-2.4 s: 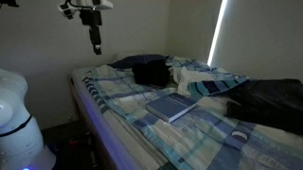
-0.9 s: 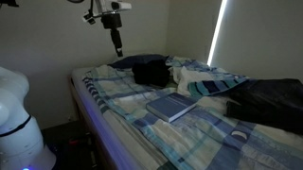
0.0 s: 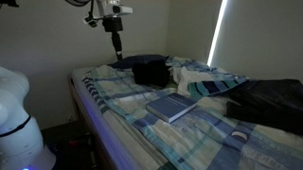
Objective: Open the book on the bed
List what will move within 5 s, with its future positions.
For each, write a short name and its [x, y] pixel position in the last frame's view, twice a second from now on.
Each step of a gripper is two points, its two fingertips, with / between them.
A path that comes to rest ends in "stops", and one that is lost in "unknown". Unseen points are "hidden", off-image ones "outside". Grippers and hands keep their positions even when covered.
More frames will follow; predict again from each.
gripper: [121, 59]/[119, 56] [136, 73]/[134, 67] [156, 88]/[154, 79] [162, 91]/[159, 82] [162, 92]/[159, 83] [166, 94]/[163, 85] [174, 95]/[174, 91] [181, 96]/[181, 96] [182, 96]/[182, 96] [183, 98]/[183, 98] [186, 103]/[186, 103]

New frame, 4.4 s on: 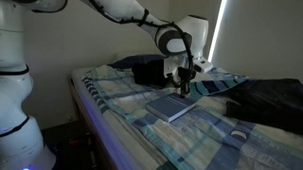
gripper: [183, 98]/[183, 98] [185, 101]/[185, 101] [192, 109]/[191, 109] [194, 111]/[194, 111] [193, 113]/[193, 113] [192, 111]/[192, 111] [190, 110]/[190, 110] [190, 110]/[190, 110] [190, 110]/[190, 109] [190, 109]/[190, 108] [190, 107]/[190, 107]

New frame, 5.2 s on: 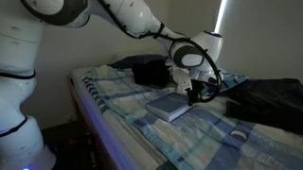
gripper: [191, 106]/[190, 106] [191, 102]/[191, 102] [191, 100]/[190, 100] [190, 98]/[189, 98] [188, 95]/[188, 95] [188, 94]/[188, 93] [188, 94]/[188, 94] [188, 93]/[188, 93] [187, 90]/[187, 90] [185, 88]/[184, 88] [180, 85]/[180, 85]

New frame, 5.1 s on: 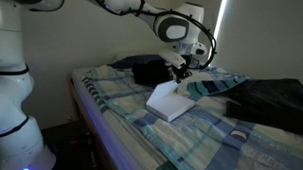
blue hardcover book: [169, 102] [168, 99] [167, 98] [167, 97] [166, 97] [165, 97] stops
gripper: [179, 83]/[179, 83] [174, 79]/[173, 79] [168, 76]/[168, 76] [165, 77]/[165, 77] [161, 77]/[161, 77] [157, 76]/[157, 76] [156, 75]/[156, 75] [158, 71]/[158, 71] [160, 67]/[160, 67] [161, 67]/[161, 67] [164, 70]/[157, 67]

